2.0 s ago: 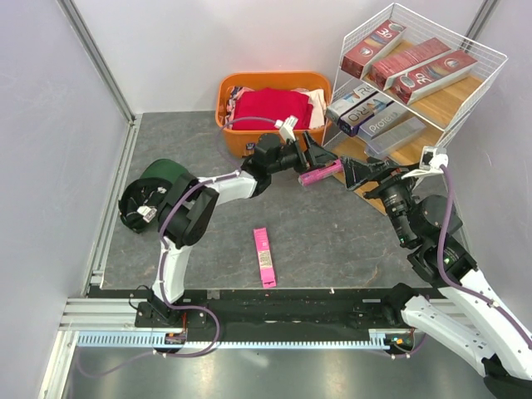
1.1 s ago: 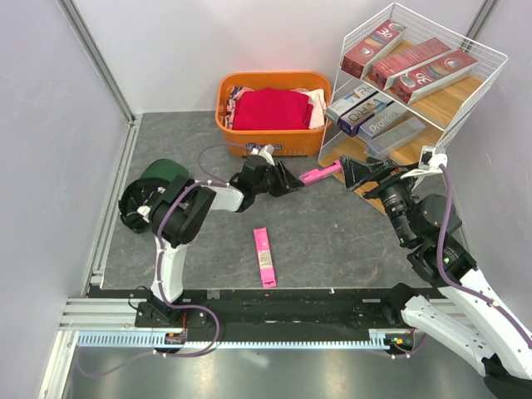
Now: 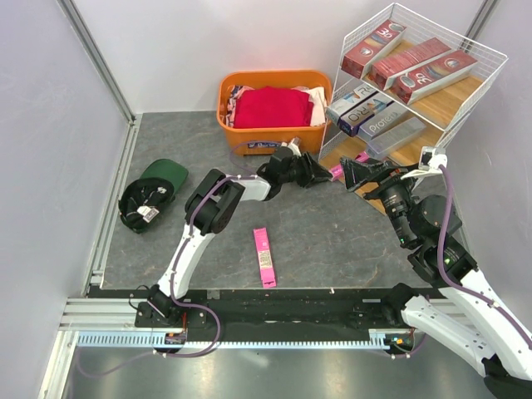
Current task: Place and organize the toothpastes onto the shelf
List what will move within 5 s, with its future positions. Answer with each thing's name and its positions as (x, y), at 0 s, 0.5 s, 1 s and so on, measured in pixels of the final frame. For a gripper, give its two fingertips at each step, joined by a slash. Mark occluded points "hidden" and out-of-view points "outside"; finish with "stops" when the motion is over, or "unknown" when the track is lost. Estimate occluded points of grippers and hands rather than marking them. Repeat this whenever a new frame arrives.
pink toothpaste box: (264, 258) (264, 258) (264, 258) (264, 258) (264, 258) (264, 258) (265, 242) (269, 216) (275, 212) (286, 205) (320, 190)
robot's left gripper: (326, 178)/(330, 175) (336, 180)/(343, 175) (305, 170)/(322, 166) (260, 214)/(283, 211) (257, 244)/(275, 244) (258, 259)/(271, 260) (260, 245)/(272, 246) (267, 215)/(278, 217) (274, 211)/(285, 214) (274, 206)/(295, 212) (268, 185)/(287, 189)
robot's right gripper: (342, 157)/(367, 158) (342, 158)/(367, 159) (333, 159)/(358, 160) (319, 164)/(344, 163) (313, 166)/(337, 164) (311, 166)/(335, 164) (303, 170)/(326, 168) (285, 181)/(306, 178) (272, 191)/(288, 187) (279, 185)/(286, 183) (322, 167)/(329, 167)

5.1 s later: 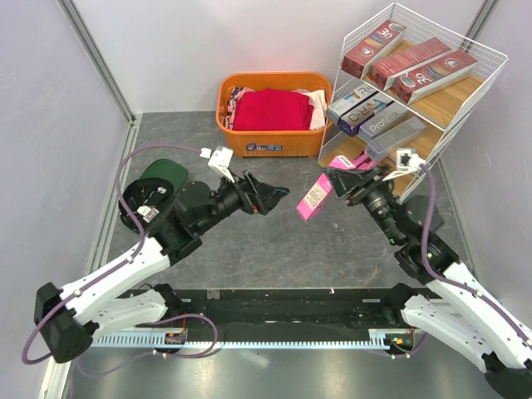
pink toothpaste box: (324, 188) (352, 180) (353, 182) (354, 188) (335, 197) (337, 214) (354, 207) (370, 200) (385, 193) (389, 191) (389, 191)
robot's left gripper: (270, 185)/(288, 188) (315, 190)/(318, 200) (334, 192)/(334, 203) (338, 197)/(337, 201) (315, 211)/(315, 213) (326, 220)/(329, 220) (355, 203)/(358, 201) (372, 193)/(376, 190) (368, 196)/(384, 186) (341, 213)/(359, 207) (290, 193)/(313, 198)
robot's right gripper: (326, 167)/(333, 166) (359, 160)/(365, 160) (361, 159)/(367, 160) (365, 157)/(376, 158) (375, 155)/(392, 158) (380, 154)/(398, 158) (389, 157)/(407, 161) (392, 159)/(410, 163) (392, 160)/(410, 164) (377, 158)/(397, 162) (338, 162)/(363, 164)

